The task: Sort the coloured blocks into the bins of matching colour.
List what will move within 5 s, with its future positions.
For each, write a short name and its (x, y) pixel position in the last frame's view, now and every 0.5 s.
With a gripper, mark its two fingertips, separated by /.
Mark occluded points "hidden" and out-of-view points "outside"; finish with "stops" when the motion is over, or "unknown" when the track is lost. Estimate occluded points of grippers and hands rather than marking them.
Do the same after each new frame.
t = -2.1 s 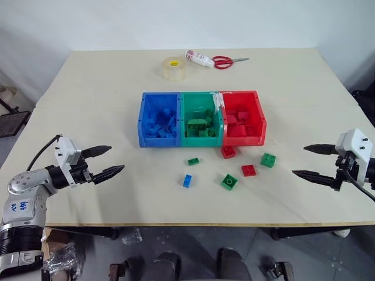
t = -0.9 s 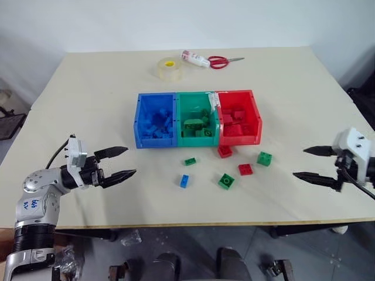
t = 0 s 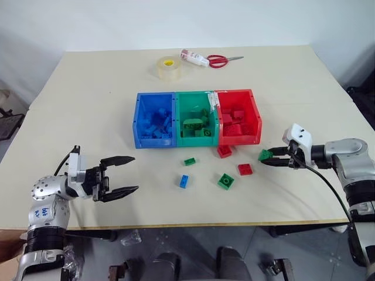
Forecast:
green square block: (265, 156) (245, 132) (206, 124) (189, 129) stops
red square block: (245, 169) (243, 168) (242, 168) (242, 168) (242, 168) (243, 168) (241, 148) (236, 115) stops
left gripper: (135, 159)/(139, 187) (141, 151)/(144, 179) (146, 152)/(149, 180) (146, 152)/(149, 181) (145, 151)/(148, 179) (146, 154)/(150, 182) (146, 155)/(150, 184) (145, 153)/(150, 182) (148, 154)/(152, 183) (145, 153)/(148, 182) (146, 157)/(148, 186)
right gripper: (267, 150)/(261, 162) (247, 127)/(240, 139) (215, 104)/(205, 122) (235, 127)/(224, 150) (291, 173)/(281, 197) (262, 162)/(255, 183) (245, 141)/(239, 158) (243, 110)/(237, 122) (249, 118)/(240, 142) (282, 167)/(274, 192) (242, 170)/(238, 190)

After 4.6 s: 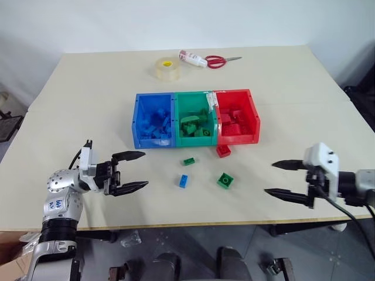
green square block: (226, 181) (226, 181) (218, 164) (205, 135) (197, 119) (198, 122) stops
red square block: (223, 151) (224, 151) (223, 151) (221, 151) (220, 151) (222, 151) (223, 151) (220, 150) (222, 155) (225, 147) (229, 131)
right gripper: (271, 164)/(264, 190) (235, 172)/(231, 190) (215, 154)/(210, 171) (206, 119)/(198, 141) (213, 114)/(204, 139) (246, 140)/(234, 162) (253, 153)/(239, 171) (226, 146)/(212, 159) (228, 154)/(218, 163) (237, 148)/(227, 160) (249, 134)/(238, 152)

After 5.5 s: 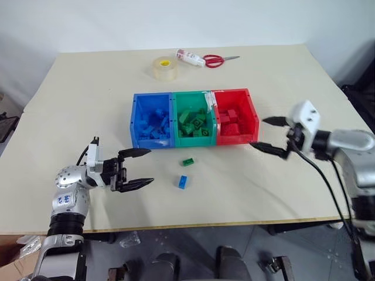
green square block: (189, 128) (191, 128) (193, 128) stops
red square block: (237, 116) (238, 116) (241, 117) stops
green square block: (197, 123) (199, 123) (201, 123) stops
red square block: (232, 114) (234, 114) (237, 115) stops
small blue block: (183, 182) (184, 181) (186, 181) (187, 181) (189, 179) (193, 152) (180, 134) (167, 115) (167, 111) stops
left gripper: (151, 150)/(154, 179) (129, 171)/(137, 197) (138, 177)/(149, 203) (170, 173)/(180, 198) (188, 173)/(195, 188) (193, 149)/(195, 155) (178, 140)/(185, 155) (162, 130)/(174, 154) (140, 154)/(150, 180) (170, 155)/(176, 180) (193, 156)/(198, 170)
right gripper: (262, 120)/(249, 143) (270, 142)/(265, 168) (269, 146)/(267, 174) (264, 145)/(262, 174) (263, 148)/(259, 177) (263, 148)/(259, 176) (264, 145)/(259, 173) (265, 142)/(259, 170) (265, 140)/(260, 168) (264, 139)/(260, 167) (271, 144)/(264, 172)

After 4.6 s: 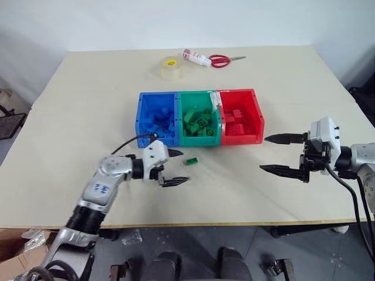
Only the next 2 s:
small green block: (192, 161) (193, 161) (199, 120) (204, 112) (203, 117)
left gripper: (183, 153)/(189, 179) (196, 157)/(200, 168) (199, 116)/(204, 126) (198, 97)/(207, 115) (155, 123)/(164, 146)
right gripper: (264, 139)/(260, 166) (272, 145)/(265, 173) (275, 144)/(266, 172) (276, 140)/(266, 167) (278, 137)/(271, 163)

